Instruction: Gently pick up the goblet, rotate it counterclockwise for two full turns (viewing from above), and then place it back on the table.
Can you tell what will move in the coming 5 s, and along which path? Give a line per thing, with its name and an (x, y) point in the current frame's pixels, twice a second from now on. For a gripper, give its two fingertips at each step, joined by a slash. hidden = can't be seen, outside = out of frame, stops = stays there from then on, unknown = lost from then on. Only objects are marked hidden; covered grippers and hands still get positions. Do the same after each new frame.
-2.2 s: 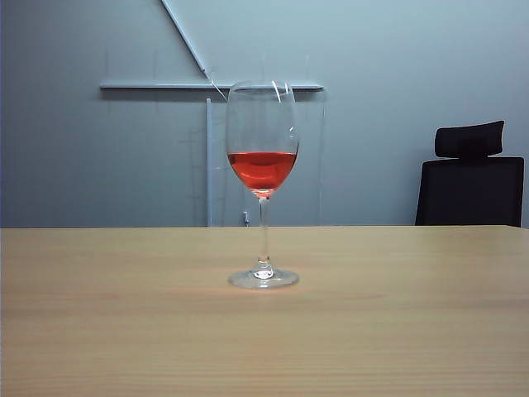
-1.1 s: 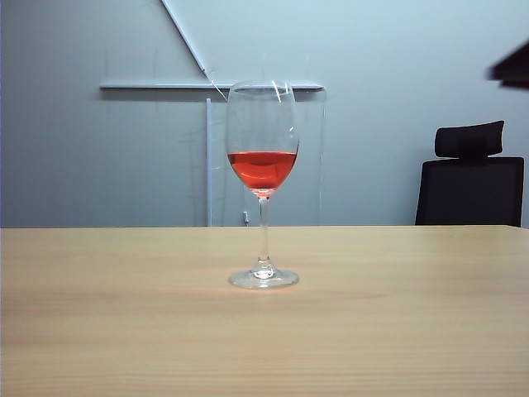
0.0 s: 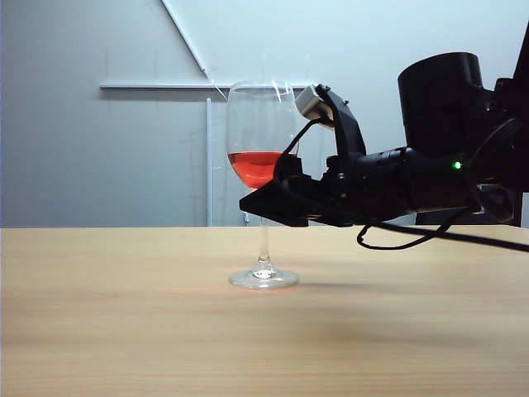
goblet with red liquid: (263, 180) (260, 180) (258, 180) (262, 176) (282, 156) (303, 137) (310, 135) (307, 137) (293, 141) (271, 139) (255, 93)
robot's right gripper: (244, 206)/(278, 209) (228, 204)/(259, 206) (240, 204)/(254, 205) (247, 208)/(252, 208) (252, 203)/(256, 204) (278, 161)/(281, 163) (315, 170)/(318, 172) (292, 161)/(295, 163) (290, 165)/(294, 166) (277, 173)/(279, 173) (241, 128)/(243, 129)

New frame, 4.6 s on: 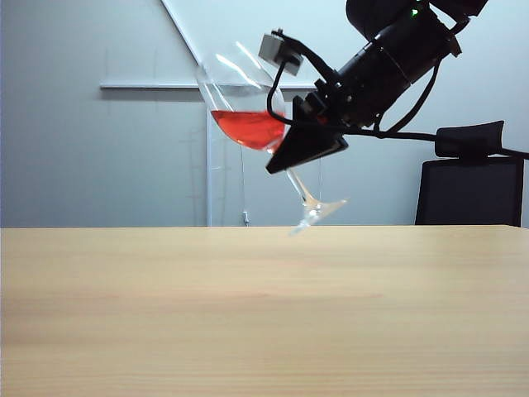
goblet with red liquid: (265, 137) (252, 80) (267, 27) (308, 57) (327, 91) (312, 122) (295, 134) (263, 134) (238, 105) (265, 71) (302, 68)
robot's right gripper: (270, 168)/(271, 168) (239, 116)/(241, 116) (253, 56)/(255, 57) (295, 76)/(298, 79) (317, 120)/(320, 122) (302, 146)/(306, 147) (295, 156)/(298, 156) (280, 175)/(282, 173) (244, 137)/(246, 136) (257, 102)/(260, 102) (292, 89)/(295, 91)

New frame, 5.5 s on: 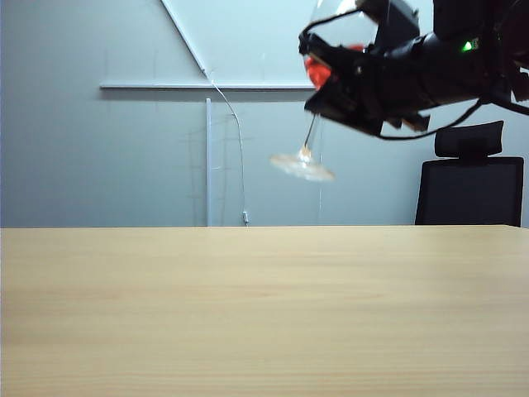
goblet with red liquid: (330, 79) (284, 133) (249, 141) (244, 149) (240, 165) (243, 174) (246, 180) stops
robot's right gripper: (310, 107)/(313, 109) (268, 157)/(271, 159) (239, 175)/(242, 177) (234, 184)/(237, 184) (232, 194)/(235, 194) (237, 199)/(240, 199) (236, 208)/(240, 208) (227, 202)/(247, 201) (239, 213)/(268, 210) (317, 161)/(318, 161) (397, 64)/(397, 64)

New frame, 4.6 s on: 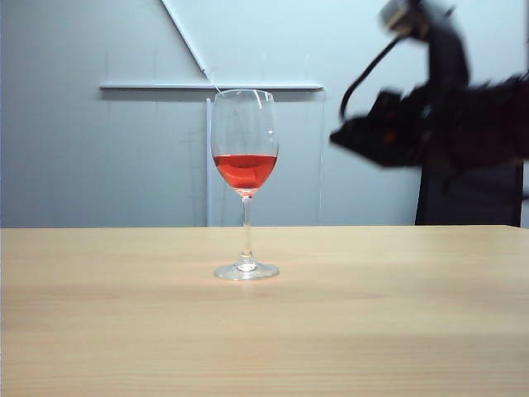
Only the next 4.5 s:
robot's right gripper: (333, 141)/(334, 141) (415, 57)/(415, 57) (450, 56)/(450, 56) (449, 64)/(450, 64) (498, 35)/(498, 35) outside outside outside outside outside

